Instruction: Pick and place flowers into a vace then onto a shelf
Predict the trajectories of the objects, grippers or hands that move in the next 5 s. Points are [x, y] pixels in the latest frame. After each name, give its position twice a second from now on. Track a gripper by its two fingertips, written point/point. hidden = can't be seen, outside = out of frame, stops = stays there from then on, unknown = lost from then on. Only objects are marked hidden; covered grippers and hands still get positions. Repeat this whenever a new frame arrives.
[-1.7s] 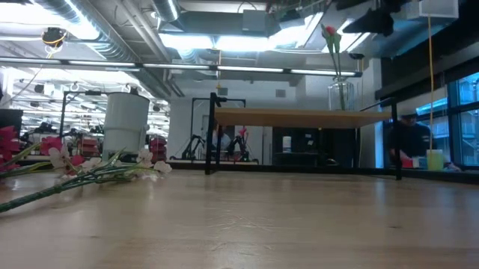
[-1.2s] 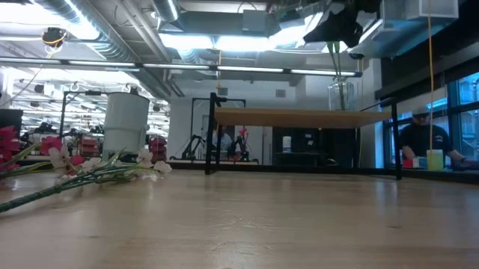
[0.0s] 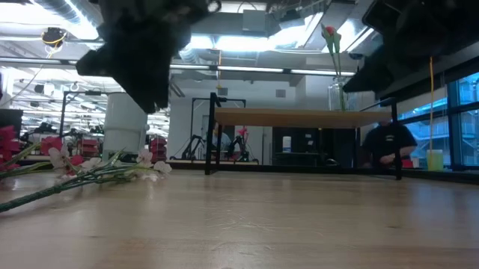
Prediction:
pale pink flower bunch: [94, 176] [94, 176] [94, 176] [94, 176] [97, 179] [113, 179] [147, 110] hidden hidden hidden hidden
red-pink flower bunch: [25, 156] [25, 156] [25, 156] [25, 156] [25, 156] [20, 160] [73, 161] [121, 162] [167, 163] [177, 164] [177, 164]
robot's left gripper: [150, 113]/[160, 109] [119, 143]/[140, 137] [85, 144]/[118, 144] [69, 158]/[108, 162] [88, 187]/[122, 192] [111, 189]/[115, 190] [159, 120]/[159, 120] outside outside outside outside
robot's right gripper: [369, 62]/[344, 89] [375, 71]/[346, 93] [372, 79]/[344, 96] [364, 82]/[340, 98] [364, 82]/[340, 98] [365, 82]/[340, 97] [364, 82]/[340, 97] [354, 74]/[335, 93] [335, 30]/[320, 62] [319, 17]/[313, 51] [311, 7]/[310, 44]

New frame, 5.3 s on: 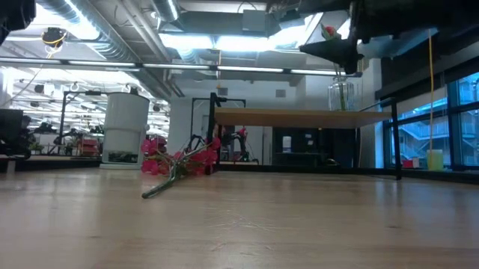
robot's right gripper: [298, 10]/[300, 48] [280, 13]/[283, 52] stops

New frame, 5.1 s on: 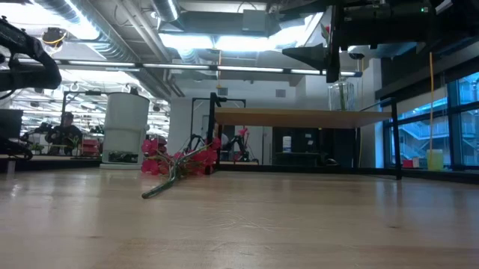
robot's left gripper: outside outside outside outside [85, 76]/[86, 65] [90, 67]/[90, 57] [86, 73]/[86, 64] [84, 75]/[84, 65] [79, 77]/[78, 67] [70, 83]/[68, 72] [71, 83]/[69, 72]
robot's right gripper: [279, 11]/[282, 51] [279, 11]/[282, 50] [279, 11]/[282, 50] [279, 12]/[282, 50] [279, 12]/[282, 49] [279, 12]/[282, 49] [279, 13]/[282, 49] [278, 11]/[280, 48] [224, 28]/[248, 54] [172, 98]/[211, 114] [173, 138]/[216, 144]

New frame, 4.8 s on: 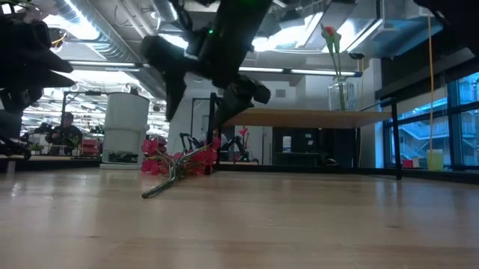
red-pink flower bunch: [177, 164] [177, 164] [177, 164] [177, 164] [177, 164] [177, 165] [187, 168] [212, 168] [248, 168] [273, 162] [272, 156]
robot's left gripper: [71, 83]/[69, 72] [71, 83]/[69, 72] [72, 83]/[70, 73] [71, 84]/[69, 73] [71, 84]/[69, 74] [71, 84]/[69, 74] [71, 83]/[69, 72] [71, 82]/[70, 71] [69, 83]/[68, 72] [55, 56]/[40, 37] outside
robot's right gripper: [169, 120]/[211, 130] [164, 145]/[208, 153] [156, 155]/[201, 163] [154, 175]/[200, 180] [156, 181]/[195, 186] [161, 183]/[186, 186] [189, 189]/[190, 189] [264, 193]/[264, 193] [293, 180]/[293, 180] [297, 181]/[297, 181] [279, 164]/[280, 165]

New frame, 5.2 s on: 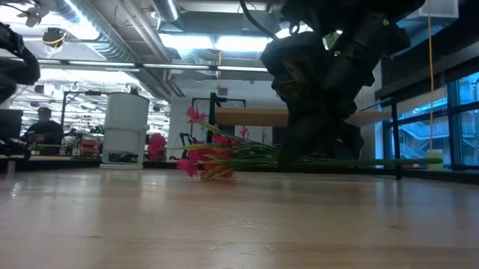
pale pink flower bunch: [22, 13] [22, 13] [20, 8] hidden hidden [115, 32] [140, 45] [165, 58] stops
red-pink flower bunch: [272, 155] [272, 155] [272, 155] [274, 156] [276, 159] [277, 161] [276, 160] [275, 160] [275, 160] [268, 149] [293, 50]
ribbed clear glass vase: hidden hidden hidden hidden hidden [98, 100] [120, 121] [143, 143] stops
robot's left gripper: outside outside outside outside outside [136, 73]/[131, 69] [154, 115]/[150, 111] [156, 122]/[151, 117] [149, 124]/[140, 116] [92, 146]/[81, 141] [87, 142]/[77, 135]
robot's right gripper: [280, 164]/[280, 165] [279, 164]/[280, 165] [279, 164]/[279, 164] [279, 164]/[279, 164] [293, 174]/[293, 174] [287, 172]/[287, 172] [286, 172]/[286, 172] [286, 172]/[286, 172] [288, 173]/[288, 173] [278, 158]/[278, 158] [313, 56]/[313, 56]

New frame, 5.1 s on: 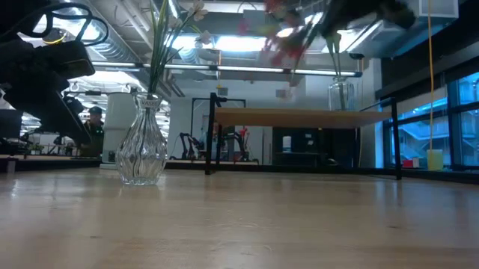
red-pink flower bunch: [298, 30] [280, 7] hidden hidden [157, 22] [154, 38] [153, 52] [152, 57] [149, 58] [146, 59] [142, 59]
ribbed clear glass vase: [143, 143] [143, 143] [143, 143] [143, 143] [143, 143] [147, 142] [151, 142] stops
robot's left gripper: [87, 142]/[77, 134] [89, 141]/[79, 133] [86, 141]/[71, 135] [84, 142]/[67, 136] [79, 144]/[60, 137] stops
robot's right gripper: [321, 38]/[321, 38] outside outside outside [149, 2]/[149, 2] [144, 30]/[145, 30] [139, 50]/[140, 50] [136, 56]/[140, 57] [143, 55]/[155, 57] [145, 50]/[157, 54] [149, 40]/[161, 48]

